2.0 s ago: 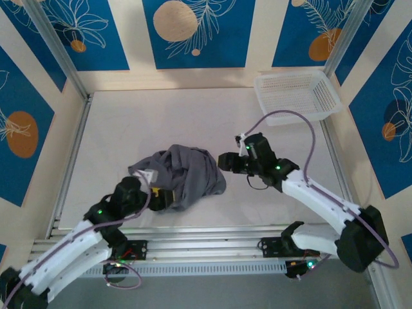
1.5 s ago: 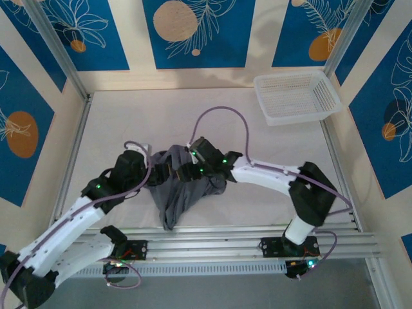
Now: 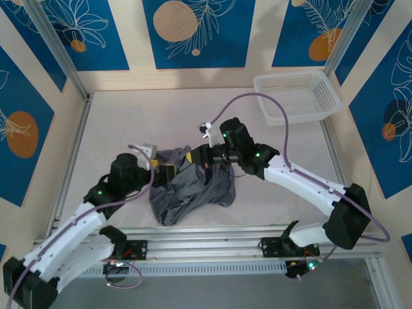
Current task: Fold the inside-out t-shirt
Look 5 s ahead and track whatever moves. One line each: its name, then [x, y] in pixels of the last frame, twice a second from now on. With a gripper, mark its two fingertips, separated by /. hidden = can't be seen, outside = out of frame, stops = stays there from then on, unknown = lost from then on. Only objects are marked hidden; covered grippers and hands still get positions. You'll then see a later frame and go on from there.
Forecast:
robot's left gripper: [158, 162]/[173, 166] [175, 155]/[175, 155] [182, 161]/[182, 161] [183, 155]/[183, 155] [172, 149]/[174, 148] [158, 156]/[166, 156] [171, 170]/[186, 171] [184, 170]/[184, 170] [185, 163]/[185, 163] [174, 160]/[175, 159] [165, 156]/[172, 156]
robot's right gripper: [188, 156]/[188, 156] [192, 154]/[193, 154] [208, 155]/[216, 153] [192, 175]/[202, 164] [197, 169]/[197, 168] [206, 167]/[206, 167] [206, 178]/[206, 177] [211, 184]/[221, 180] [194, 174]/[206, 162] [198, 167]/[199, 167] [199, 166]/[199, 166]

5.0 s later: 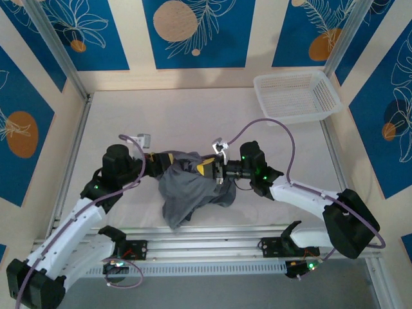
robot's left gripper: [165, 156]/[172, 156] [181, 166]/[188, 166] [181, 154]/[182, 154] [182, 149]/[182, 149] [198, 170]/[205, 172] [197, 173]/[200, 174] [199, 156]/[199, 156] [199, 156]/[199, 156] [185, 151]/[185, 151] [173, 156]/[182, 157] [198, 178]/[210, 183]
robot's right gripper: [199, 166]/[199, 166] [196, 167]/[197, 166] [206, 165]/[207, 165] [216, 168]/[216, 167] [215, 169]/[220, 167] [220, 172]/[228, 171] [209, 173]/[217, 165] [200, 170]/[210, 158] [199, 169]/[199, 169] [208, 161]/[208, 160] [207, 160]/[207, 159]

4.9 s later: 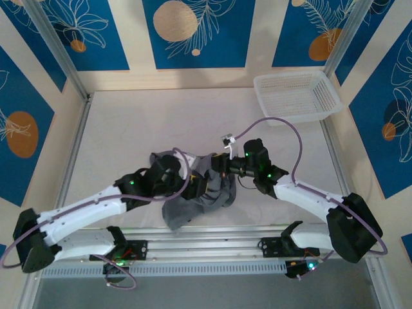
robot's left gripper: [196, 179]/[206, 183] [195, 162]/[197, 162] [200, 159]/[200, 159] [201, 161]/[201, 161] [195, 161]/[195, 161] [184, 156]/[184, 156] [177, 159]/[181, 160] [164, 153]/[178, 159] [154, 159]/[170, 164] [169, 167]/[182, 171] [179, 160]/[189, 165]
robot's right gripper: [207, 159]/[207, 159] [208, 161]/[208, 161] [217, 158]/[222, 157] [204, 170]/[211, 167] [200, 161]/[205, 157] [205, 165]/[206, 164] [207, 162]/[207, 162] [206, 162]/[210, 158] [195, 178]/[195, 178] [202, 155]/[203, 154] [199, 161]/[199, 161]

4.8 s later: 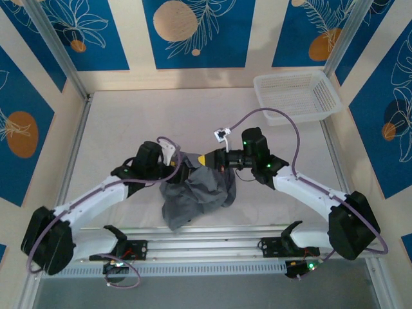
robot's left gripper: [175, 165]/[188, 170] [201, 157]/[201, 157] [203, 162]/[204, 162] [201, 162]/[201, 162] [200, 162]/[201, 162] [198, 162]/[199, 162] [185, 160]/[193, 163] [205, 173]/[207, 173] [213, 163]/[217, 162] [210, 154]/[212, 154] [210, 153]/[215, 153]
robot's right gripper: [199, 159]/[199, 159] [215, 155]/[216, 155] [213, 165]/[220, 161] [206, 162]/[218, 153] [222, 153]/[229, 149] [217, 161]/[217, 161] [218, 156]/[218, 156] [217, 157]/[217, 157] [216, 157]/[216, 157] [214, 159]/[214, 159] [213, 159]/[213, 159]

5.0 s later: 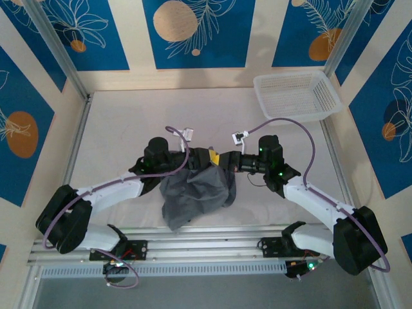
grey t-shirt: [194, 184] [194, 184] [193, 184] [191, 183] [188, 183] [185, 186] [187, 185] [192, 179] stops
robot's left gripper: [210, 153]/[215, 153] [214, 152]/[214, 152] [208, 151]/[208, 151] [187, 147]/[187, 147] [108, 164]/[113, 162] [166, 163]/[182, 166] [200, 187]/[202, 188] [129, 162]/[136, 159] [179, 174]/[193, 178] [195, 176]/[195, 176] [195, 165]/[195, 165]
robot's right gripper: [213, 159]/[213, 159] [218, 156]/[219, 156] [213, 170]/[217, 167] [208, 166]/[208, 166] [216, 163]/[223, 161] [226, 173]/[237, 175] [220, 180]/[222, 180] [246, 165]/[246, 166] [239, 172]/[239, 172] [241, 174]/[241, 174] [233, 175]/[245, 174]

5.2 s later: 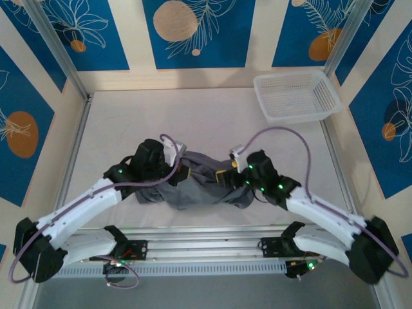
robot's left gripper: [190, 170]/[190, 170] [170, 177]/[170, 177] [168, 172]/[176, 174] [197, 168]/[211, 178] [209, 169]/[210, 169] [205, 167]/[206, 167] [200, 164]/[200, 164] [179, 171]/[186, 171] [192, 170]/[200, 179] [200, 171]/[207, 182] [204, 176]/[204, 176]
robot's right gripper: [219, 172]/[233, 164] [216, 173]/[216, 173] [216, 159]/[216, 158] [209, 163]/[209, 163] [220, 161]/[220, 161] [219, 174]/[225, 169] [211, 179]/[212, 178] [210, 182]/[210, 181] stops

